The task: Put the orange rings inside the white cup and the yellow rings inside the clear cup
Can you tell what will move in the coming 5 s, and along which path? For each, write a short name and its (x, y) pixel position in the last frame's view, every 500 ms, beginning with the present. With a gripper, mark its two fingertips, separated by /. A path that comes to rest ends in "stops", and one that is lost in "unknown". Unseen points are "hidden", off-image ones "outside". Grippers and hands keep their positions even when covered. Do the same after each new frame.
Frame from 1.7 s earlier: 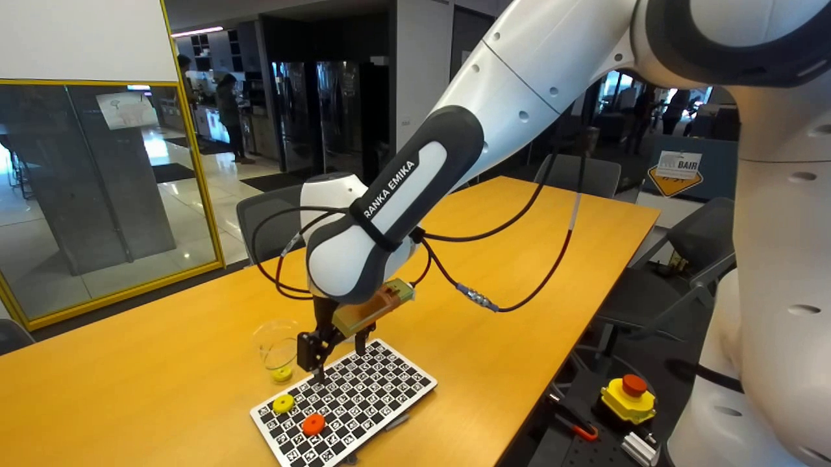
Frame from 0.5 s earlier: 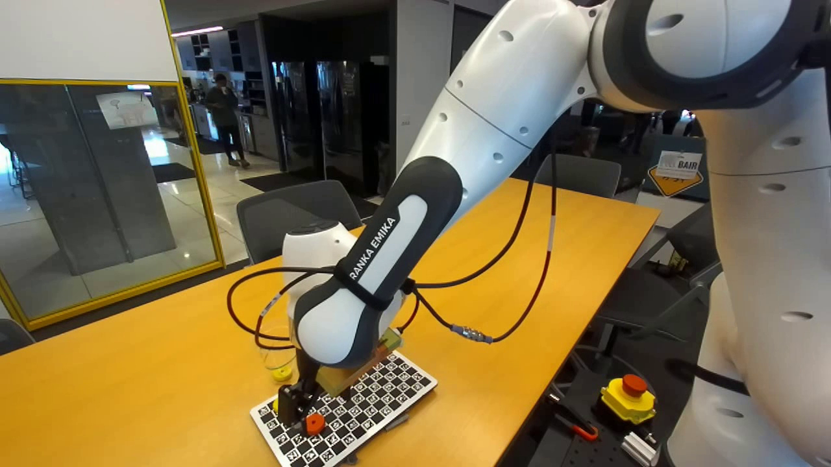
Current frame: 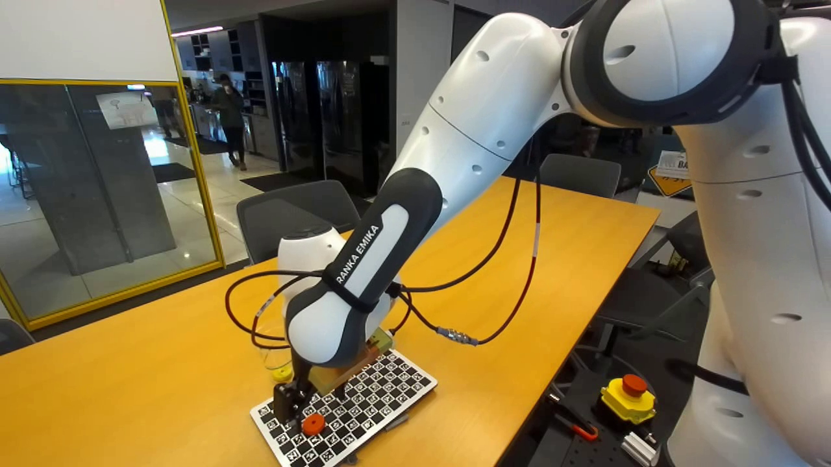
orange ring: (313, 424) (313, 424) (317, 415) (322, 405) (327, 396) (339, 326) (346, 290) (350, 286) hidden hidden hidden
gripper: (338, 398)/(299, 429) (338, 400)/(299, 431) (337, 403)/(298, 433) (328, 410)/(309, 424) (334, 390)/(316, 402) (348, 315)/(331, 322) (353, 282)/(337, 287) (358, 284)/(343, 289) (361, 283)/(339, 290) (361, 283)/(327, 295) (354, 308)/(316, 327)

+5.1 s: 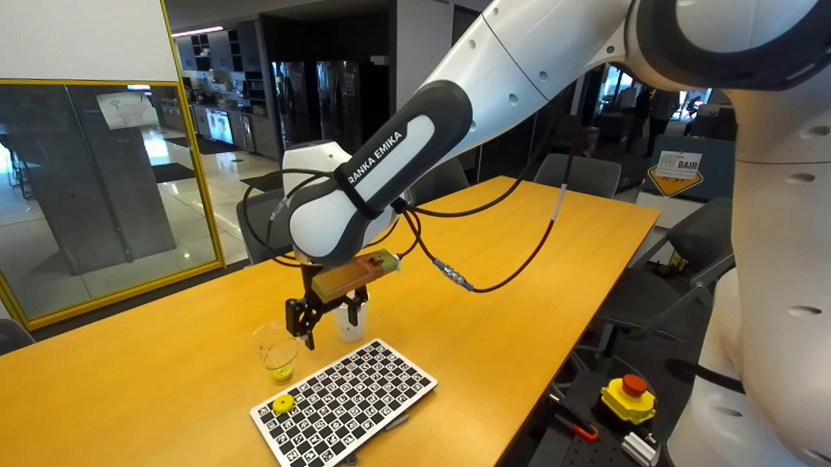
yellow ring: (283, 403) (283, 403) (283, 403) (283, 403) (283, 403) (283, 403) (284, 402) (286, 401) (288, 397) (289, 386) (287, 359)
gripper: (352, 322)/(313, 344) (340, 357)/(298, 386) (329, 369)/(287, 398) (317, 371)/(275, 398) (311, 378)/(269, 403) (308, 383)/(265, 408) (306, 385)/(264, 410) (297, 393)/(275, 407) (297, 394)/(278, 405) (301, 384)/(281, 396) (296, 352)/(275, 362)

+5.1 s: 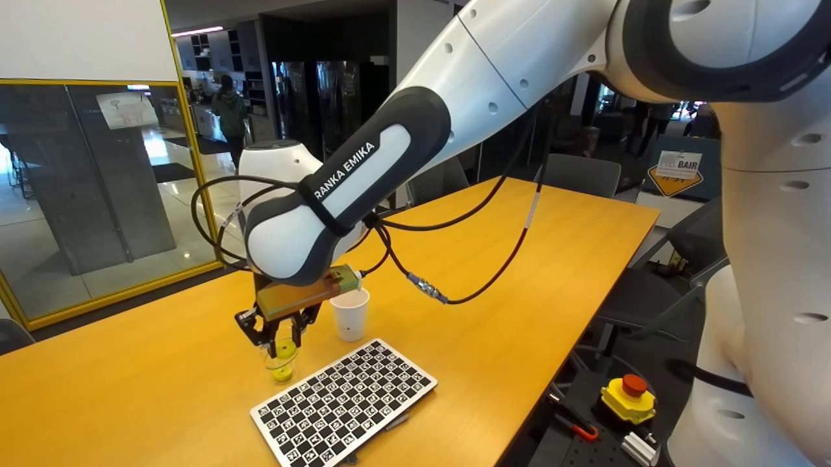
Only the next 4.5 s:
yellow ring: (286, 349) (284, 322) (284, 331) (284, 343) (284, 354) (287, 367) stops
gripper: (295, 343)/(274, 353) (295, 318)/(275, 325) (296, 317)/(277, 323) (295, 320)/(276, 327) (295, 322)/(269, 331) (306, 309)/(261, 323) (369, 289)/(325, 307) (461, 282)/(424, 301) (533, 269)/(507, 286) (552, 257)/(530, 272)

